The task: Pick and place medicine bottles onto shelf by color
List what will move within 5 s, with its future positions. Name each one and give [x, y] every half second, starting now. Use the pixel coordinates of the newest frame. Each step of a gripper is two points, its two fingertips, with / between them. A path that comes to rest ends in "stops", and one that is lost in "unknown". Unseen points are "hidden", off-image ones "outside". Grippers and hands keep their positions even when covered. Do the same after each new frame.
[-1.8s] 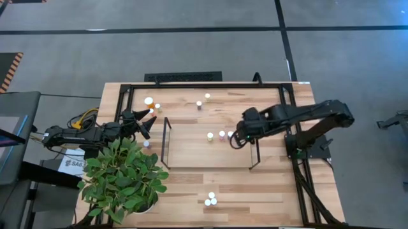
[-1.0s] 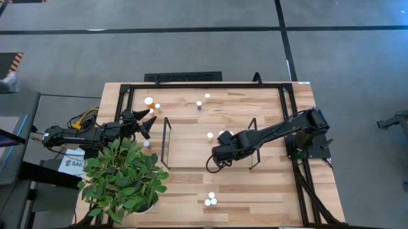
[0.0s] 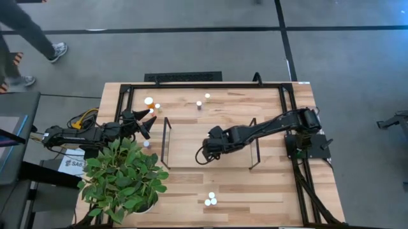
robot's right gripper: [212, 149]/[218, 145] [210, 145]/[216, 142] [210, 146]/[216, 142] [211, 145]/[217, 141] [212, 145]/[221, 139] [221, 148]/[230, 142] [232, 169]/[243, 166] [221, 182]/[233, 181] [214, 193]/[226, 191] [206, 196]/[217, 192] [205, 193]/[215, 189]

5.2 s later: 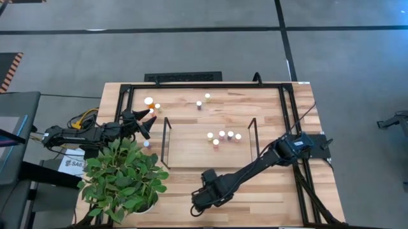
robot's right gripper: [205, 194]/[215, 190] [206, 196]/[217, 192] [207, 197]/[217, 193] [208, 197]/[216, 194] [208, 196]/[214, 194] [210, 185]/[216, 183] [213, 166]/[218, 163] [225, 154]/[230, 152] [233, 149]/[239, 147] [228, 150]/[234, 148] [227, 149]/[231, 145]

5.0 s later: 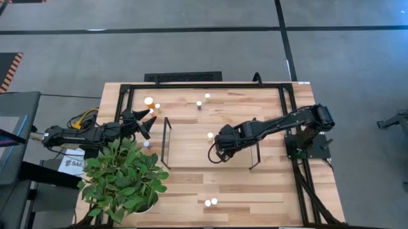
robot's right gripper: [227, 149]/[231, 145] [228, 151]/[232, 146] [226, 149]/[229, 144] [223, 148]/[227, 143] [221, 147]/[228, 140] [221, 140]/[229, 133] [232, 144]/[242, 138] [240, 161]/[250, 155] [236, 185]/[247, 182] [232, 208]/[241, 200] [225, 209]/[226, 196]

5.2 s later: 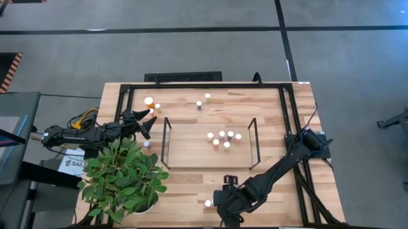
robot's right gripper: [222, 212]/[222, 199] [219, 212]/[218, 200] [214, 211]/[213, 198] [213, 208]/[212, 196] [213, 210]/[212, 197] [215, 209]/[214, 196] [215, 208]/[214, 196] [215, 209]/[215, 197] stops

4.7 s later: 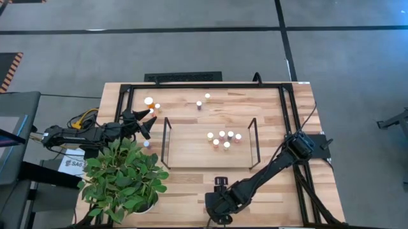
robot's right gripper: [214, 208]/[214, 197] [215, 209]/[214, 201] [215, 208]/[214, 202] [218, 190]/[219, 184] [222, 163]/[226, 159] [217, 152]/[223, 151] [221, 146]/[227, 148] [233, 145]/[237, 149] [236, 145]/[240, 150] stops

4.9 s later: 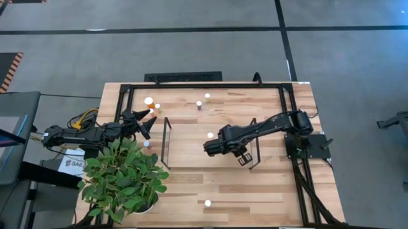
robot's right gripper: [236, 142]/[240, 148] [234, 142]/[238, 147] [234, 142]/[238, 147] [233, 140]/[239, 148] [228, 136]/[237, 143] [222, 149]/[234, 150] [220, 173]/[231, 170] [214, 199]/[223, 192] [210, 213]/[219, 205] [211, 214]/[215, 203] [208, 212]/[211, 200]

